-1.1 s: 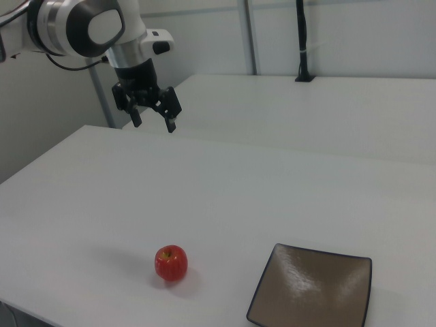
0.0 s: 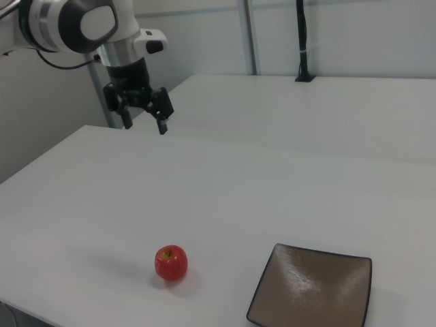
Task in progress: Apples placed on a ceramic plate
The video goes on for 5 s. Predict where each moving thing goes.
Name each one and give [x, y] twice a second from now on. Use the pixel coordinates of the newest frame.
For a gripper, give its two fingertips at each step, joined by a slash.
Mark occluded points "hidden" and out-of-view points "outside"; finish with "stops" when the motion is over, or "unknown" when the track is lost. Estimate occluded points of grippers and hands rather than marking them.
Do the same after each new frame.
red apple: [171, 263] [171, 263] [171, 263] [172, 263] [173, 263] [174, 262] [171, 235] [168, 205] [164, 175] [185, 163] [225, 184]
gripper: [163, 133]/[132, 128] [151, 169]/[117, 165] [157, 221]/[119, 221] [176, 255]/[139, 258] [191, 263]/[156, 267] [194, 265]/[160, 269] [190, 270]/[164, 273] [193, 258]/[167, 261] [181, 186]/[153, 186] [188, 156]/[159, 154] [258, 187]/[225, 188]

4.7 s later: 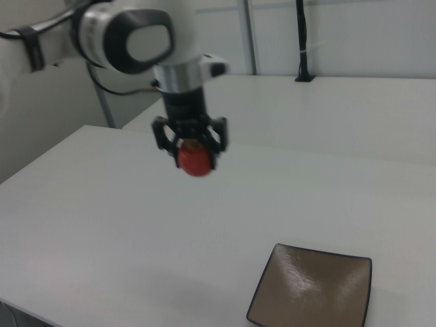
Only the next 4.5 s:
red apple: [196, 157] [253, 208] [308, 258] [308, 274] [307, 279] stops
gripper: [216, 170]/[185, 169] [290, 207]/[256, 209] [327, 264]/[294, 268] [326, 282]/[293, 287] [331, 282]/[289, 288] [331, 250]/[289, 256] [287, 158]/[247, 159] [216, 119]/[182, 111] [162, 113]/[134, 105] [158, 128]/[128, 123]

